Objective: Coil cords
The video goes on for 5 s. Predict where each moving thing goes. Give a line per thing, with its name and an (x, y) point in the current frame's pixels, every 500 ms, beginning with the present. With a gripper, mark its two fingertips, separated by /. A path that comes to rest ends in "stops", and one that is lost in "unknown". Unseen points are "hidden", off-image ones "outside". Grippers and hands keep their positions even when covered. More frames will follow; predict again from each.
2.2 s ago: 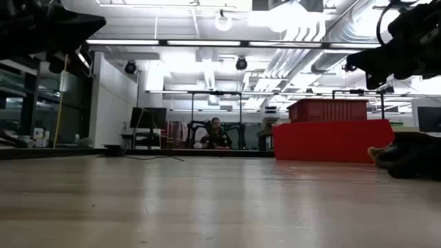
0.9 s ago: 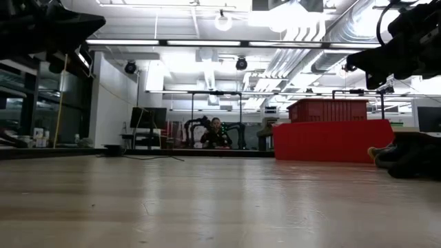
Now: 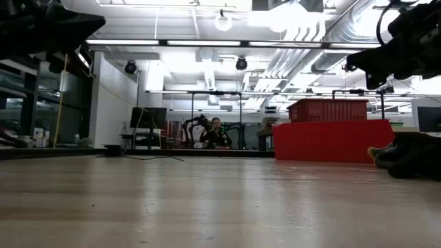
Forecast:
robot's left gripper: (105, 15)/(105, 15) (105, 15)/(104, 15) (105, 15)/(104, 15) (105, 15)/(104, 15) (105, 15)/(105, 15) (105, 15)/(105, 15) (105, 15)/(104, 15) (105, 15)/(105, 15) (105, 16)/(105, 16) (105, 18)/(105, 18) outside
robot's right gripper: (345, 63)/(345, 63) (345, 63)/(345, 63) (345, 63)/(345, 63) (345, 63)/(345, 63) (345, 63)/(345, 63) (345, 63)/(345, 63) (345, 63)/(345, 63) outside (296, 36)/(296, 36) (293, 58)/(301, 61) (293, 48)/(301, 53)

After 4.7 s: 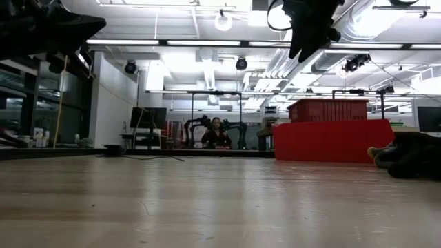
black cord spool: (114, 150) (114, 150) (114, 150) (114, 150) (114, 150) (114, 150) (114, 150) (115, 150) (139, 120) (171, 40) (177, 5)
thin black cord: (146, 158) (146, 158) (146, 158) (146, 158) (146, 158) (146, 158) (146, 158) (146, 158) (147, 156) (176, 106) (194, 82)
robot's left gripper: (106, 15)/(105, 15) outside (133, 63)/(140, 59) (115, 124)/(128, 124) (114, 133)/(126, 134) (113, 138)/(124, 140) (115, 139)/(127, 140) (117, 143)/(125, 145) (140, 106)/(142, 105) (169, 19)/(170, 15) outside
robot's right gripper: (292, 58)/(300, 61) (288, 44)/(296, 49) (287, 43)/(293, 48) (286, 43)/(294, 48) (286, 42)/(294, 48) (285, 42)/(293, 48) (282, 40)/(291, 46) (281, 37)/(290, 44) (270, 24)/(277, 33) outside/(244, 8) outside/(217, 0)

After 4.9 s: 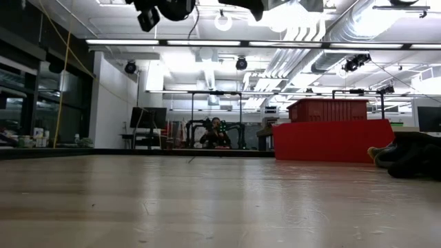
black cord spool: (176, 6) (182, 2) (186, 0) (185, 1) (177, 25) (241, 145) (207, 56) (230, 66) (225, 91) (147, 145) (130, 144)
thin black cord: (192, 83) (201, 78) (202, 77) (211, 79) (219, 76) (230, 69) (221, 34) (227, 38) (213, 49) (174, 85) (198, 99)
robot's left gripper: outside outside outside outside (173, 18)/(172, 6) (150, 51)/(151, 36) (165, 80)/(168, 65) (164, 81)/(166, 66) (171, 74)/(173, 59) (172, 91)/(174, 80) (149, 106)/(151, 98)
robot's right gripper: outside/(219, 1) outside/(211, 11) outside/(206, 0) outside outside outside outside outside outside outside outside

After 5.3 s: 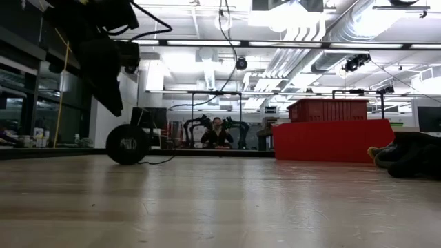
black cord spool: (127, 144) (130, 145) (130, 144) (136, 128) (164, 61) (185, 17) (198, 1) hidden hidden hidden hidden
thin black cord: (200, 100) (204, 94) (210, 91) (213, 94) (233, 104) (226, 120) (221, 129) (227, 121) (218, 124) (217, 123) (221, 117)
robot's left gripper: (119, 108)/(120, 103) (126, 124)/(128, 121) (129, 122)/(129, 121) (137, 109)/(137, 109) (168, 21)/(168, 21) (174, 9)/(174, 9) outside outside outside outside outside
robot's right gripper: outside outside outside outside (267, 17)/(267, 17) (261, 49)/(264, 59) (209, 0)/(217, 15) outside/(206, 5) outside outside outside

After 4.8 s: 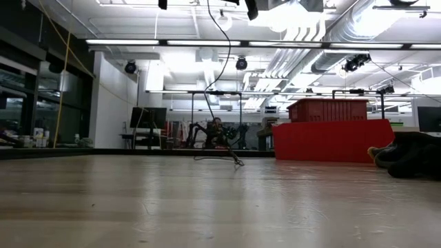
black cord spool: hidden hidden (184, 144) (181, 145) (227, 148) (249, 149) (252, 148) (254, 147) (255, 147) (255, 147) (242, 147)
thin black cord: (217, 123) (227, 108) (233, 100) (243, 94) (266, 81) (279, 76) (277, 78) (276, 79) (277, 78) (277, 77) (267, 88)
robot's left gripper: outside outside (168, 22)/(172, 14) (149, 74)/(153, 66) (171, 67)/(175, 56) (212, 80)/(217, 72) (238, 111)/(245, 106) (245, 122)/(252, 117) (250, 115)/(257, 111) (254, 120)/(261, 116) (248, 95)/(249, 95)

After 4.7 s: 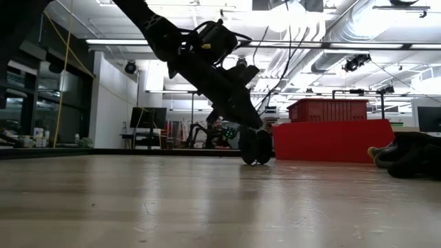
black cord spool: (256, 147) (233, 147) (211, 146) (197, 138) (180, 94) (161, 84) (202, 106) (192, 76) (161, 64) (218, 85) (194, 83)
thin black cord: (276, 77) (261, 95) (246, 113) (234, 127) (231, 123) (232, 121) (232, 122) (227, 121) (229, 120) stops
robot's left gripper: (257, 120)/(258, 119) (232, 73)/(232, 73) outside outside outside outside outside outside outside outside outside
robot's right gripper: outside outside (291, 8)/(296, 19) (296, 64)/(303, 74) (270, 53)/(277, 70) (267, 48)/(273, 65) (261, 16)/(264, 39) outside/(255, 11) outside/(226, 15) (228, 14)/(235, 29) (209, 34)/(216, 43)

